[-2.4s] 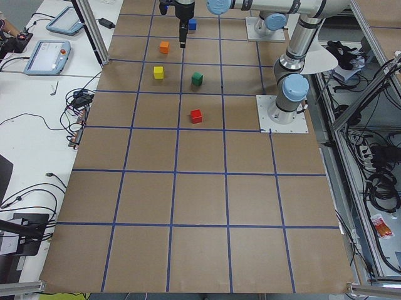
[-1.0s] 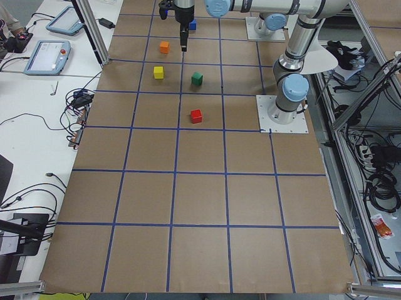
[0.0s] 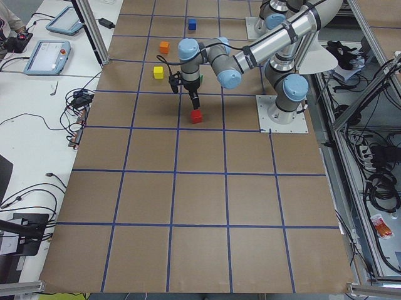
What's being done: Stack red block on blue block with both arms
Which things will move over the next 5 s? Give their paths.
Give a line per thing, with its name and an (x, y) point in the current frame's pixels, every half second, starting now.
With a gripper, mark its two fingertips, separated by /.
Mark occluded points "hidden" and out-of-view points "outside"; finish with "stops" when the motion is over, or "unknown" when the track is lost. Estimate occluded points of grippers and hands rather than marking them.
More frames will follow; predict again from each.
red block: (196, 116) (196, 116) (196, 116) (193, 104) (188, 81) (187, 69) (187, 60) (186, 57) (185, 58) stops
robot's left gripper: (196, 109)/(192, 96) (201, 120)/(198, 107) (199, 123)/(196, 111) (196, 117)/(195, 109) (188, 88)/(188, 81) (190, 63)/(190, 56) (189, 60)/(190, 54) (187, 62)/(188, 56) (182, 60)/(183, 50) (171, 51)/(173, 40) (182, 43)/(185, 31)
robot's right gripper: outside outside outside outside outside outside outside outside outside outside (187, 10)/(188, 3)

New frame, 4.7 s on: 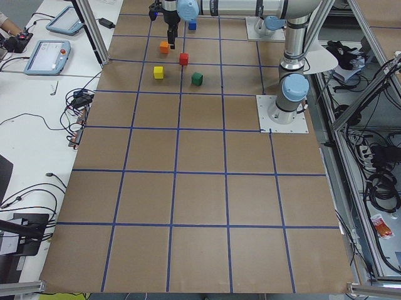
red block: (184, 59) (184, 59) (184, 59) (184, 59) (184, 59) (184, 59) (184, 59) (182, 49) (180, 35) hidden hidden
robot's left gripper: (174, 49)/(177, 38) (191, 39)/(193, 27) (186, 44)/(188, 33) stops
robot's right gripper: outside (183, 22)/(184, 14) (182, 40)/(184, 32) (184, 52)/(186, 43) (184, 58)/(186, 50) (184, 60)/(186, 52) (185, 62)/(186, 53) (184, 59)/(185, 53) (182, 32)/(183, 27) (184, 9)/(186, 4) (188, 5)/(189, 0)

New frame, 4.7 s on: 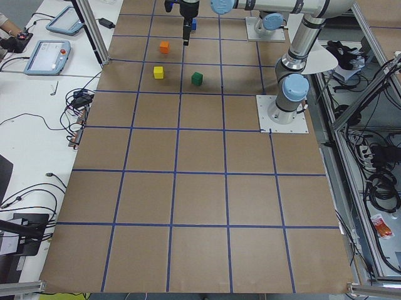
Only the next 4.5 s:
robot's right gripper: (186, 5)/(187, 0) (190, 6)/(190, 2) (192, 14)/(192, 10) (194, 17)/(194, 12) (194, 17)/(194, 13) (195, 19)/(194, 15) (194, 19)/(193, 14) (195, 15)/(194, 7) outside outside

